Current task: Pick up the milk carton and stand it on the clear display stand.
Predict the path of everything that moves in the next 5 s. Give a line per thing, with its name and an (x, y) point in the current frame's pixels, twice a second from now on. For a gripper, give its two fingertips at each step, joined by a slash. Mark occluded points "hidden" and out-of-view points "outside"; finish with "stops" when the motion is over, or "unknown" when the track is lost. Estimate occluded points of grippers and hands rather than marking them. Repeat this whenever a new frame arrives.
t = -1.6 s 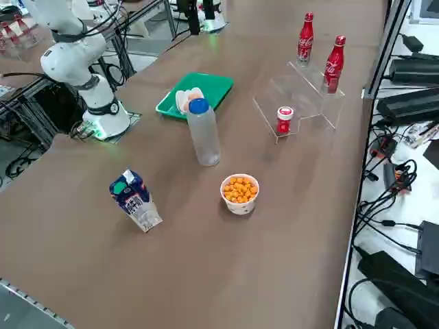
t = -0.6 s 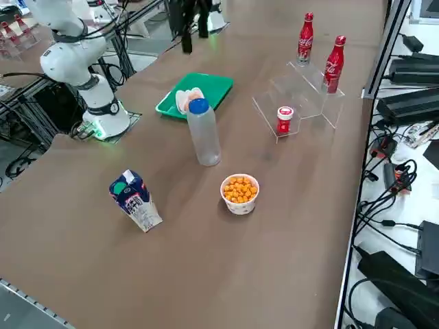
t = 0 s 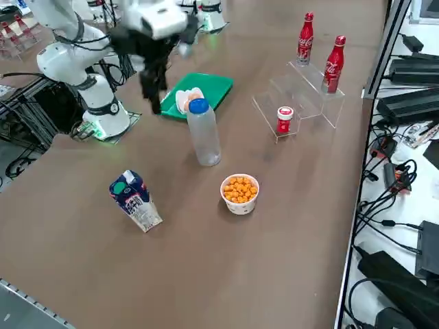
blue and white milk carton: (136, 201) (136, 201) (136, 201) (136, 201) (136, 201) (136, 200) (137, 200) (144, 189) (169, 149) (195, 108) (223, 76)
gripper: (157, 113)/(164, 90) (134, 163)/(134, 138) (124, 183)/(118, 160) (123, 194)/(115, 172) (127, 198)/(118, 178) (132, 202)/(122, 182) (132, 201)/(126, 188) (133, 197)/(128, 188) (141, 160)/(137, 149) (180, 108)/(177, 99) (222, 62)/(219, 55)

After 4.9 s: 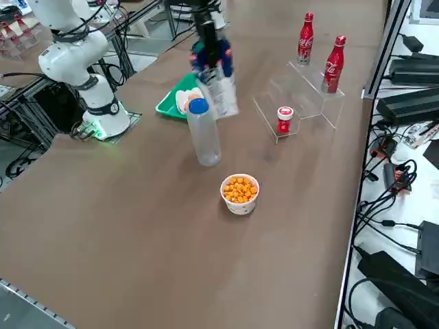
blue and white milk carton: (215, 78) (248, 69) (281, 59) (285, 64) (289, 68) (290, 71) (290, 72) (290, 74) (290, 74) stops
gripper: (211, 69)/(208, 62) (257, 47)/(253, 41) (282, 49)/(279, 44) (286, 56)/(283, 52) (290, 58)/(287, 54) (291, 63)/(288, 58) (292, 67)/(288, 61) (294, 67)/(287, 56) (298, 61)/(291, 51) (300, 60)/(293, 50) (303, 60)/(297, 50)

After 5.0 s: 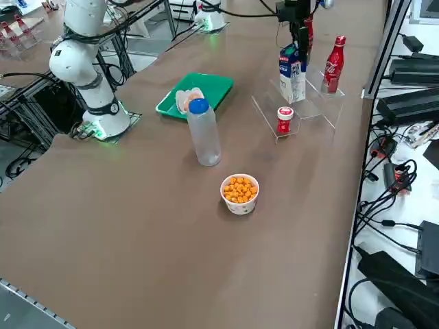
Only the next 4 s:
gripper: (303, 60)/(297, 50) (307, 60)/(302, 50) (312, 57)/(307, 47) (317, 51)/(312, 41) (314, 44)/(311, 34) (289, 29)/(291, 20) (248, 31)/(257, 21) (215, 44)/(227, 31) (194, 48)/(209, 33)

